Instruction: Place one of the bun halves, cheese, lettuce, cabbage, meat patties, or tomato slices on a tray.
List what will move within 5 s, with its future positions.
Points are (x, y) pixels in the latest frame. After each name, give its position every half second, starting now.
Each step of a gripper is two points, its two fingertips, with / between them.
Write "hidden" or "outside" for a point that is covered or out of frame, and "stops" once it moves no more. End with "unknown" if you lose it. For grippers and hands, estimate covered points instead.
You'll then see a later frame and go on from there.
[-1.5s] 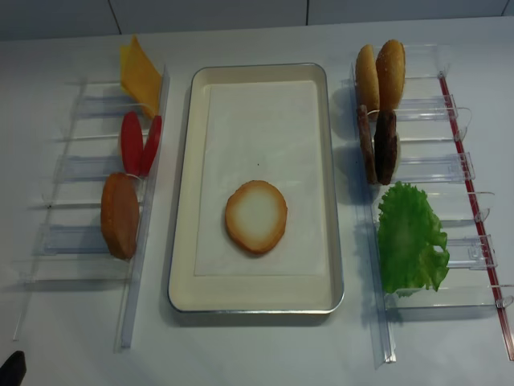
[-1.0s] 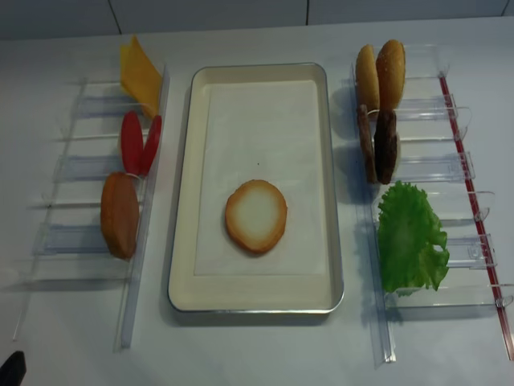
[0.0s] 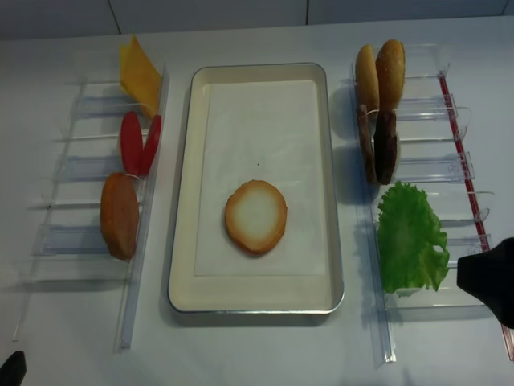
round green lettuce leaf: (406, 237) (406, 237) (406, 237) (406, 237) (406, 237) (405, 237) (401, 235) (393, 215) (328, 201) (253, 203) (230, 207)
right gripper: (459, 268)/(463, 279) (436, 260)/(444, 269) (413, 253)/(425, 260) (394, 252)/(415, 256) (379, 244)/(410, 248) (384, 241)/(409, 242) (404, 238)/(410, 239) (401, 209)/(406, 212) (336, 198)/(341, 201) (253, 189)/(258, 192) (233, 196)/(238, 199)

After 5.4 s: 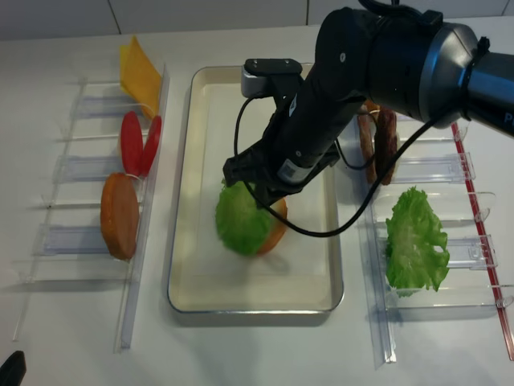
round green lettuce leaf: (245, 215) (253, 213) (255, 212) stops
right gripper: (258, 201)/(263, 203) (267, 203)/(272, 204) (267, 204)/(276, 206) (279, 200)/(295, 200) (300, 198)/(333, 184) (329, 191)/(366, 189) (358, 184)/(398, 194) (403, 198)/(446, 227) (463, 235)/(498, 296) outside outside

